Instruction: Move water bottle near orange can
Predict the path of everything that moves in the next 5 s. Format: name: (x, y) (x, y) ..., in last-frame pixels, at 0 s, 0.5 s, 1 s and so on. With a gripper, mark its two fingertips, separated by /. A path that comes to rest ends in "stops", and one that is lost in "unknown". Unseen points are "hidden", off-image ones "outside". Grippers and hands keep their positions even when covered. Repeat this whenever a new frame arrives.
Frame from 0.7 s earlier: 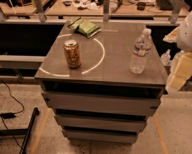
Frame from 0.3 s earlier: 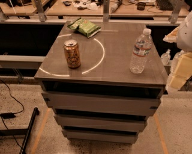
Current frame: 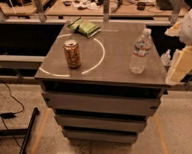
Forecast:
clear plastic water bottle: (141, 52) (141, 52) (141, 52) (141, 52) (140, 52) (140, 53) (137, 52) (123, 43) (108, 39) (97, 39) (92, 40)
robot gripper: (168, 82)/(166, 33) (166, 67)/(168, 22) (159, 61)/(164, 19) (149, 59)/(157, 21) (141, 57)/(150, 27) (138, 52)/(146, 35) (136, 50)/(143, 36) (122, 41)/(130, 26) (107, 38)/(114, 21) (96, 37)/(100, 21) (91, 39)/(95, 23)

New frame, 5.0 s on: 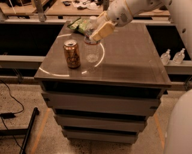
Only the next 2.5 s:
clear plastic water bottle: (92, 40) (92, 43) (93, 45) stops
robot gripper: (91, 39)/(95, 23) (91, 42)/(95, 26) (91, 45)/(95, 28) (103, 48)/(105, 26) (116, 52)/(115, 23) (124, 54)/(121, 22)

